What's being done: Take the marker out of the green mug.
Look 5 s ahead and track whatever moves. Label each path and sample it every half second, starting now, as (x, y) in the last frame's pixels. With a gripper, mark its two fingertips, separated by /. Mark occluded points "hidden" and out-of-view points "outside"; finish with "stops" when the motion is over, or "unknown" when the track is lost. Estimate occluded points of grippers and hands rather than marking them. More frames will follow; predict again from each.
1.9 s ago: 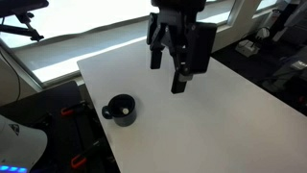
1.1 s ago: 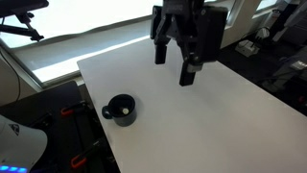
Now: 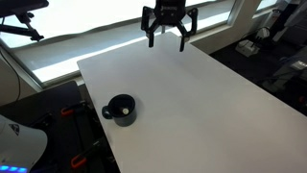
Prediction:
gripper: (180, 51)/(152, 47) (182, 51)/(153, 49) (167, 72)/(144, 69) (158, 74)/(137, 73) (152, 76)/(132, 77) (153, 82)/(131, 82) (151, 82)/(129, 82) (151, 83)/(128, 83) (145, 88)/(124, 88) (136, 94)/(115, 94) (144, 92)/(124, 92)

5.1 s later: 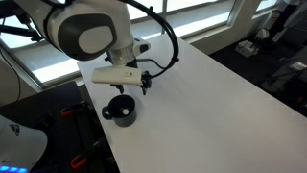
gripper: (144, 92)/(124, 92) (143, 96)/(124, 91) (144, 99)/(125, 91) (141, 101)/(122, 91) (128, 96)/(107, 83) (117, 101)/(97, 84) (116, 113)/(96, 95) (129, 121)/(107, 107) (142, 115)/(118, 107) (143, 110)/(120, 103) (142, 110)/(122, 105)

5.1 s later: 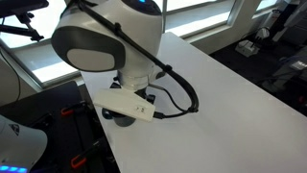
white marker with orange cap: hidden hidden (124, 111) (124, 111) (122, 111) (120, 111) (118, 111) (116, 111) (115, 111) (117, 107) (120, 100)
gripper: (141, 111)/(123, 105) (138, 111)/(120, 106) (134, 110)/(116, 104) (132, 110)/(115, 102) (127, 108)/(110, 100) (124, 110)/(107, 101) (120, 112)/(108, 105) (116, 112)/(109, 109) stops

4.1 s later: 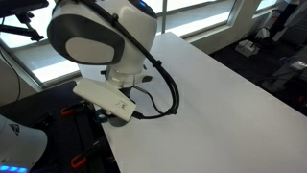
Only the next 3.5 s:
white marker with orange cap: (115, 112) (118, 105) (121, 99) (124, 93) (136, 104) (142, 124) hidden hidden
gripper: (114, 113)/(110, 111) (114, 113)/(110, 111) (115, 109)/(111, 107) (123, 92)/(119, 90) (137, 103)/(132, 101) (150, 122)/(145, 120) (150, 128)/(146, 126) (146, 130)/(143, 129)

